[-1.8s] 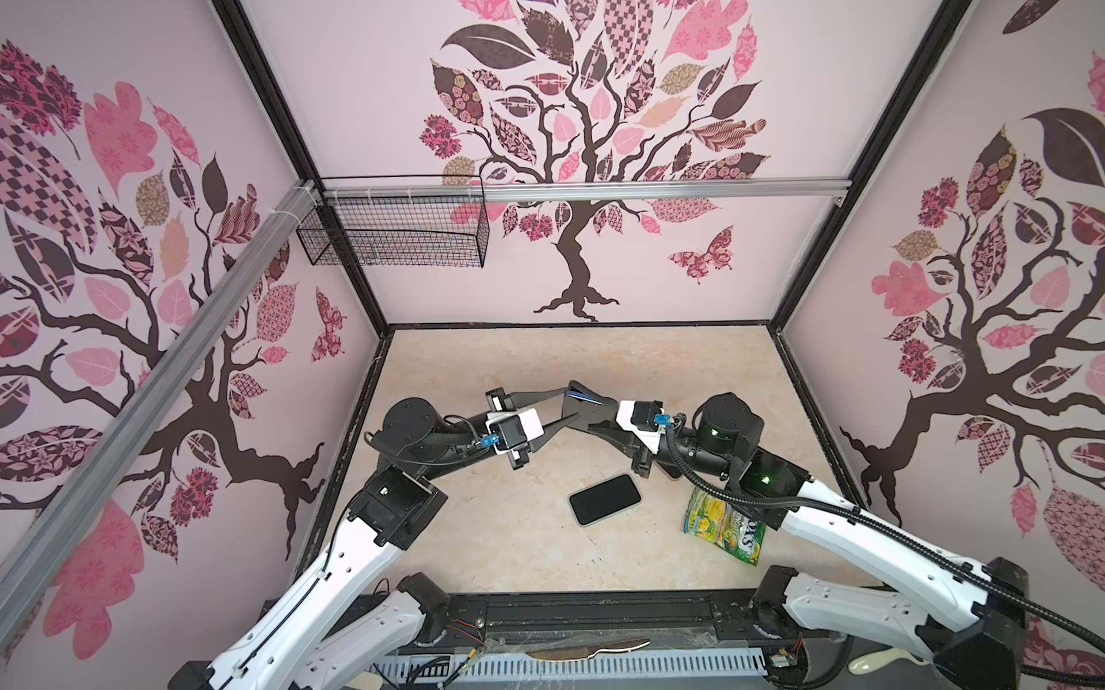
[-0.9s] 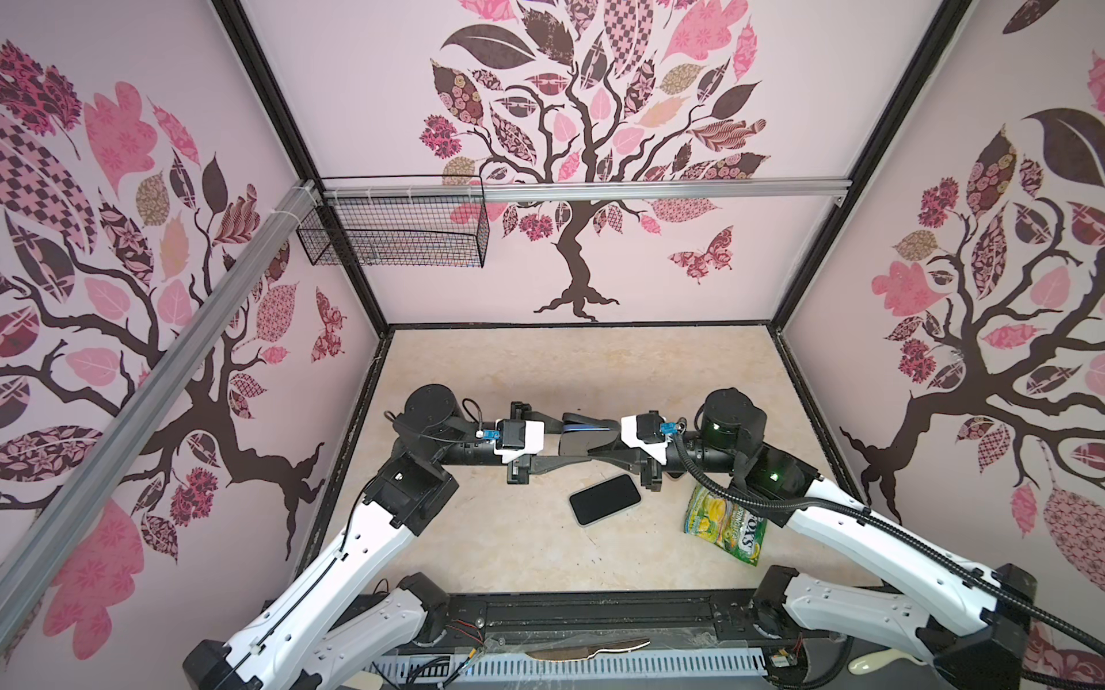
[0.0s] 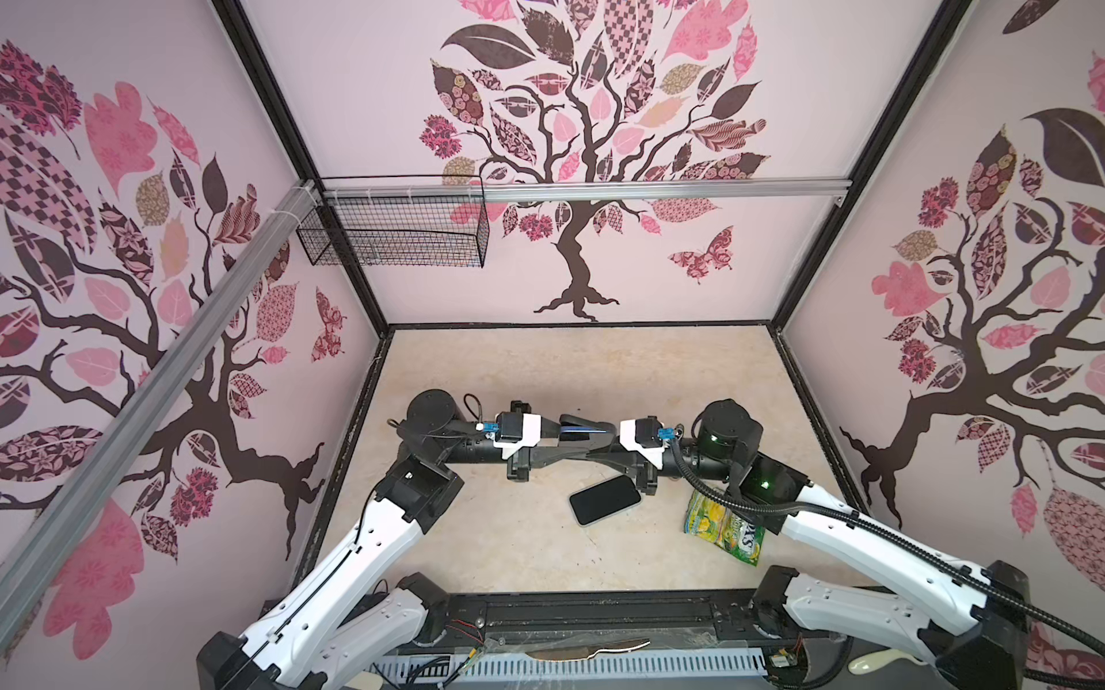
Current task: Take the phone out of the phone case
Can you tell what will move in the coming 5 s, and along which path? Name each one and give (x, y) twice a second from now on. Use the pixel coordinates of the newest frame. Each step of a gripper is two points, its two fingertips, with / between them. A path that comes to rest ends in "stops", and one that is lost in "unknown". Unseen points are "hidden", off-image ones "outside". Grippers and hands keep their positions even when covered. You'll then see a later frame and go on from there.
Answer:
blue-edged black phone: (585, 431) (581, 443) (575, 452) (570, 454) (571, 454) (572, 454) (571, 455) (569, 456) (564, 456) (546, 448) (527, 441)
black phone case: (587, 430) (582, 442) (577, 452) (572, 454) (573, 454) (574, 453) (577, 445) (580, 434) (584, 425) (594, 430) (604, 434)
robot's left gripper: (590, 440)/(590, 453) (586, 450)/(586, 454) (573, 455)/(573, 460) (566, 455)/(566, 460) (567, 457)/(567, 461) (565, 456)/(565, 460) (565, 458)/(565, 462) (565, 458)/(565, 462) (565, 447)/(565, 451) (557, 428)/(559, 429) (528, 427)/(530, 427)
robot's right gripper: (587, 452)/(588, 445) (590, 455)/(591, 448) (605, 453)/(614, 422) (580, 438)/(586, 415) (565, 448)/(570, 429) (567, 442)/(572, 426) (569, 445)/(570, 441) (578, 422)/(580, 419) (603, 404)/(606, 402) (629, 412)/(632, 412) (623, 417)/(626, 417)

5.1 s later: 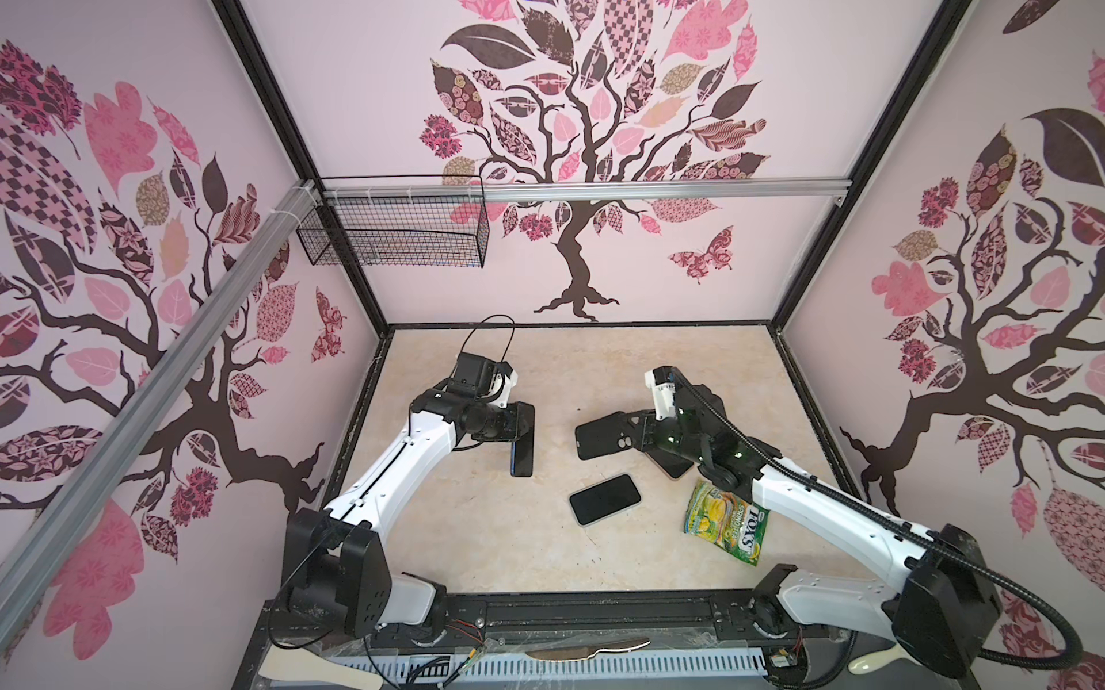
blue-edged black phone: (523, 440) (510, 448) (510, 463) stops
black phone case: (606, 435) (592, 445) (579, 447) (569, 451) (564, 456) (561, 459) (561, 458) (568, 456) (573, 448) (578, 461) (580, 470)
robot's left gripper: (523, 428)/(525, 427) (506, 435)/(509, 435) (511, 451)/(513, 450) (506, 455)/(509, 454) (509, 455)/(511, 454) (504, 458)/(514, 453) (500, 460)/(513, 454) (488, 455)/(503, 450) (492, 401)/(516, 403) (540, 422)/(558, 439) (562, 444)/(571, 457)
robot's right gripper: (621, 418)/(623, 418) (603, 426)/(606, 426) (594, 427)/(596, 427) (586, 430)/(589, 430) (583, 436)/(585, 437) (580, 438)/(582, 439) (581, 437)/(583, 438) (585, 438)/(588, 439) (592, 421)/(594, 422) (597, 427)/(599, 427) (596, 437)/(598, 437)

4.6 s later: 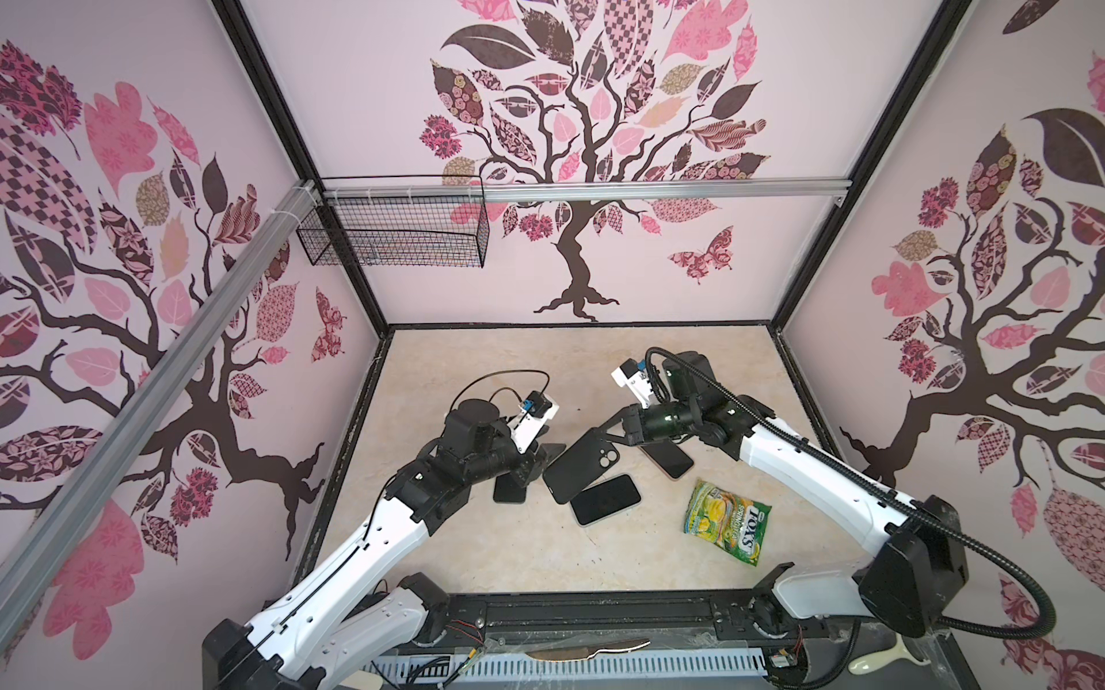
black phone case: (580, 466) (580, 471) (581, 470) (545, 425) (532, 408) (524, 401) stops
robot's left gripper: (549, 429)/(564, 447) (565, 449)/(572, 459) (568, 456)/(569, 457) (526, 419)/(527, 419) (515, 402)/(515, 402) (506, 398)/(506, 398) (506, 399)/(506, 399) (504, 402)/(507, 402) (491, 383)/(516, 382) (499, 403)/(541, 404) (489, 441)/(530, 436)
robot's right gripper: (597, 433)/(599, 433) (595, 437)/(597, 437) (595, 437)/(598, 437) (609, 422)/(643, 425) (635, 414)/(670, 411) (630, 419)/(665, 414) (626, 422)/(661, 417) (626, 425)/(660, 420) (622, 436)/(660, 432) (613, 473)/(652, 471) (611, 496)/(646, 502)

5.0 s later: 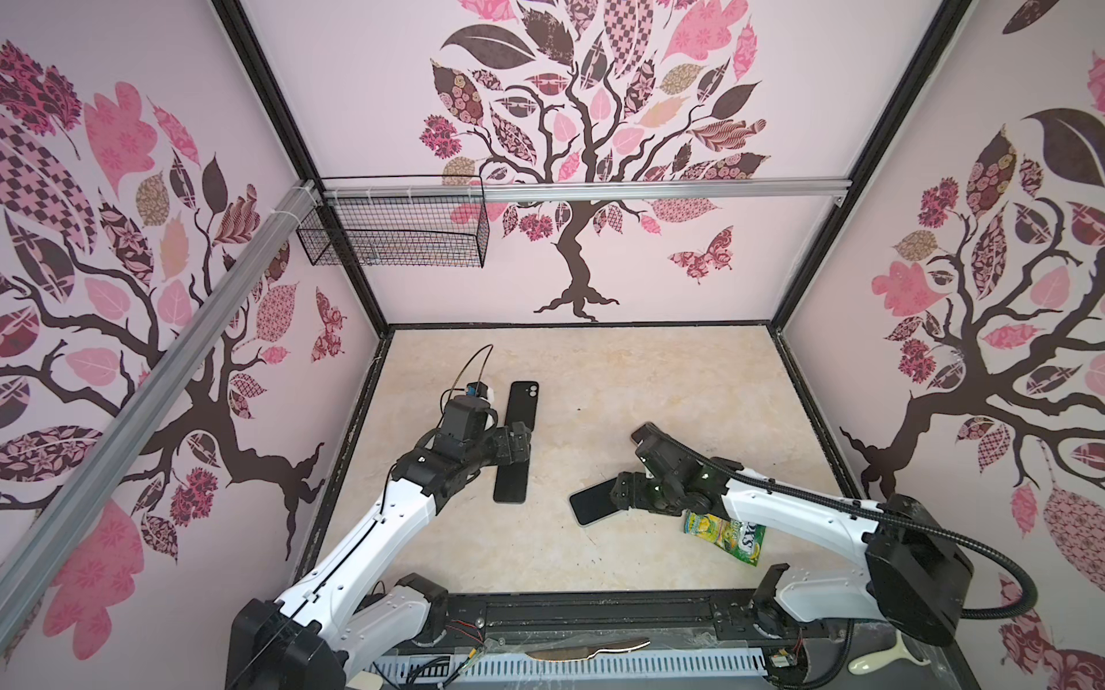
phone in pale blue case: (604, 499) (604, 499) (602, 494) (596, 484) (589, 476) (586, 473) (585, 474) (585, 475) (590, 478) (598, 482) (598, 482)
robot's left gripper: (488, 438)/(529, 434) (493, 452)/(533, 448) (484, 456)/(525, 447) (488, 455)/(529, 446) (483, 456)/(520, 442) (483, 457)/(519, 442) (481, 458)/(517, 443) (479, 459)/(516, 444) (526, 480)/(557, 474) (561, 498)/(586, 493) (578, 498)/(595, 494)
robot's right gripper: (612, 496)/(647, 501) (605, 500)/(640, 508) (599, 495)/(633, 504) (583, 477)/(620, 484) (576, 457)/(613, 461) (570, 451)/(607, 452) (567, 448)/(600, 447) (567, 448)/(598, 448) (585, 452)/(614, 460) (594, 452)/(619, 467) (594, 450)/(617, 468)

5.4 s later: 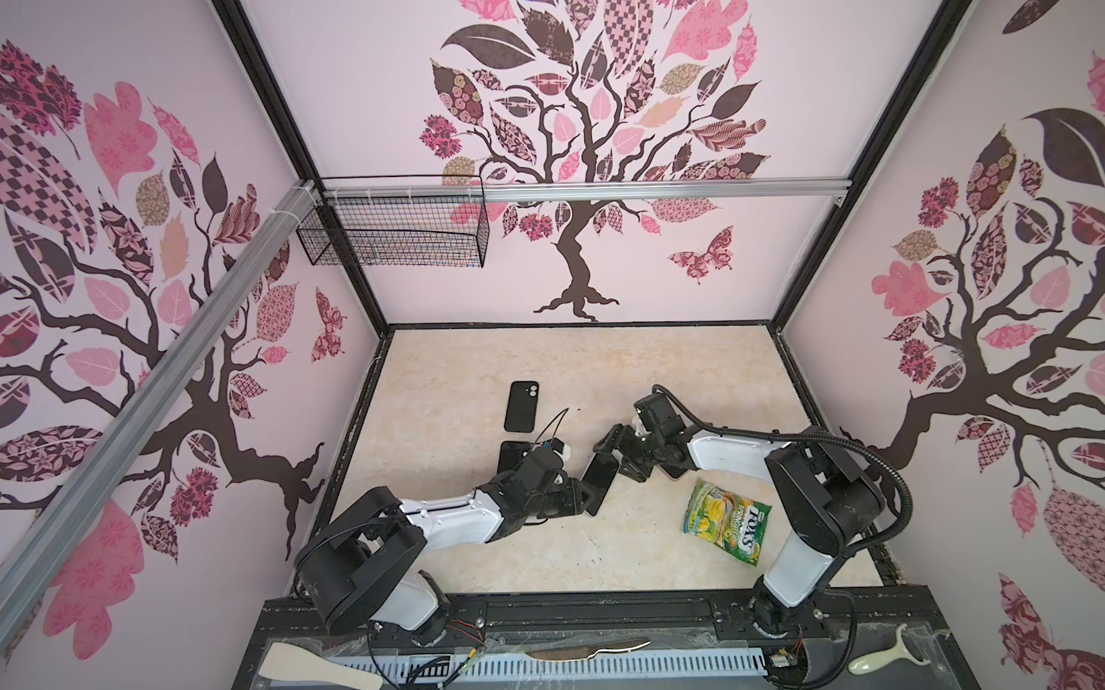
phone in pale blue case: (597, 481) (595, 480) (593, 469) (584, 443) (576, 430) (582, 429) (590, 447) (595, 455) (597, 460) stops
robot's left gripper: (585, 498)/(594, 497) (590, 498)/(593, 498) (578, 488)/(581, 488) (575, 466)/(579, 468) (565, 454)/(568, 455) (566, 448)/(569, 450) (568, 465)/(570, 469) (573, 472)/(574, 476) (577, 476)/(578, 480) stops
robot's right gripper: (595, 449)/(616, 470) (596, 450)/(617, 471) (614, 422)/(643, 443) (631, 409)/(666, 412) (628, 415)/(659, 399) (629, 408)/(643, 390) (632, 421)/(631, 398) (616, 442)/(612, 425) stops

